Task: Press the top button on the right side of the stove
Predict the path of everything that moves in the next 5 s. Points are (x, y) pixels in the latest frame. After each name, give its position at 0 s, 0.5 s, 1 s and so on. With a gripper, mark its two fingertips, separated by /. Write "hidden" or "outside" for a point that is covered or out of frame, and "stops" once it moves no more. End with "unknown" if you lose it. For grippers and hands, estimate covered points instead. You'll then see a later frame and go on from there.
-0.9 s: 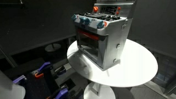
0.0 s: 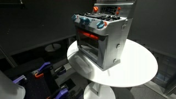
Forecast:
black robot gripper: outside outside outside outside outside (116, 5)/(128, 4) (117, 6)/(129, 5) (117, 7)/(128, 7) (117, 8)/(128, 8) (118, 8)/(129, 8) (118, 7)/(129, 6)

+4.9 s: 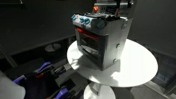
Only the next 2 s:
black robot gripper: (118, 8)/(129, 7) (116, 4)/(128, 3) (115, 1)/(127, 1) outside outside

